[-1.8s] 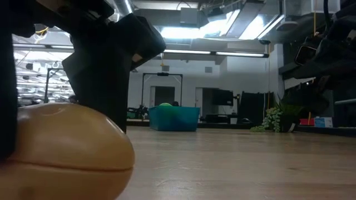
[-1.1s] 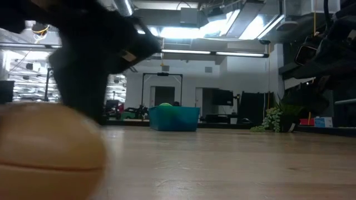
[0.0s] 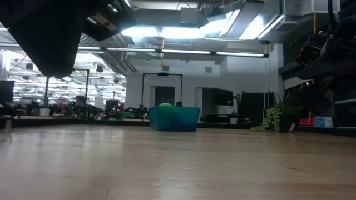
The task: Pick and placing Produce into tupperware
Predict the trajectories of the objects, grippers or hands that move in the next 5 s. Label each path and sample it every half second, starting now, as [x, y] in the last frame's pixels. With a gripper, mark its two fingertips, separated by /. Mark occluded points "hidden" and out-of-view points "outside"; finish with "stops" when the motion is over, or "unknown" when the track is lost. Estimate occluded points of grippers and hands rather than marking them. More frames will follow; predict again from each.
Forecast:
robot's left gripper: [66, 72]/[61, 71] [125, 71]/[114, 66] [110, 92]/[68, 83] [40, 62]/outside outside outside outside outside outside outside outside
robot's right gripper: [300, 84]/[287, 108] [300, 85]/[286, 107] [301, 87]/[286, 108] [301, 92]/[287, 113] [299, 84]/[284, 106] [295, 79]/[282, 102] [294, 75]/[281, 100] [293, 74]/[280, 98] stops

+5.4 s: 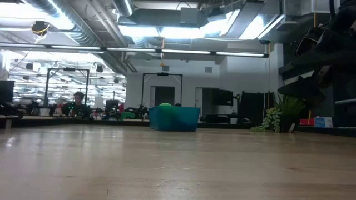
tan toy potato: hidden hidden hidden hidden hidden [0, 2] hidden hidden [104, 27] [133, 44] [154, 54]
robot's left gripper: outside outside outside outside outside outside [51, 23]/[32, 13] [84, 21]/[66, 9] [119, 35]/[106, 25] [145, 51]/[135, 44] [162, 56]/[156, 52]

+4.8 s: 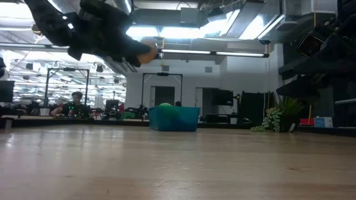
tan toy potato: [146, 52] [163, 57] [179, 76] [175, 85] [172, 85] [166, 88] [167, 94] [167, 99] [168, 104] [167, 104] hidden
robot's left gripper: [157, 56]/[150, 50] [171, 59]/[167, 55] [186, 79]/[188, 76] [177, 91]/[182, 91] [173, 90]/[177, 91] [167, 92]/[171, 92] [165, 95]/[169, 94] [166, 103]/[170, 102] [169, 109]/[173, 109] [167, 109]/[171, 109] [169, 102]/[174, 100]
robot's right gripper: [295, 78]/[278, 97] [294, 78]/[278, 97] [294, 78]/[278, 97] [295, 81]/[279, 99] [300, 86]/[283, 105] stops

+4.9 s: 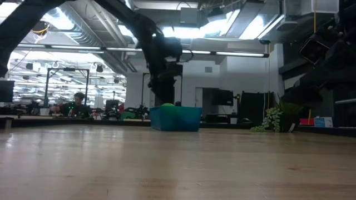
robot's left gripper: [167, 106]/[172, 105] [186, 64]/[185, 54] [133, 17]/[125, 0] [98, 14]/outside [91, 36]/[77, 21] [95, 41]/[79, 27] [96, 49]/[84, 39] stops
robot's right gripper: [302, 89]/[283, 105] [312, 37]/[282, 63] outside outside outside/[304, 17] outside/[307, 16] outside/[299, 20] [327, 5]/[294, 24] [291, 47]/[277, 57] [304, 49]/[281, 58] [309, 59]/[284, 71]

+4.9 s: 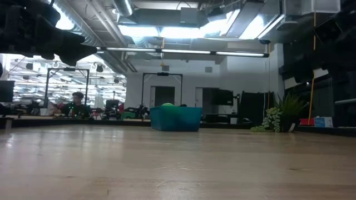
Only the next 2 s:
robot's right gripper: [309, 60]/[284, 72] [314, 50]/[287, 60] [315, 39]/[288, 51] stops

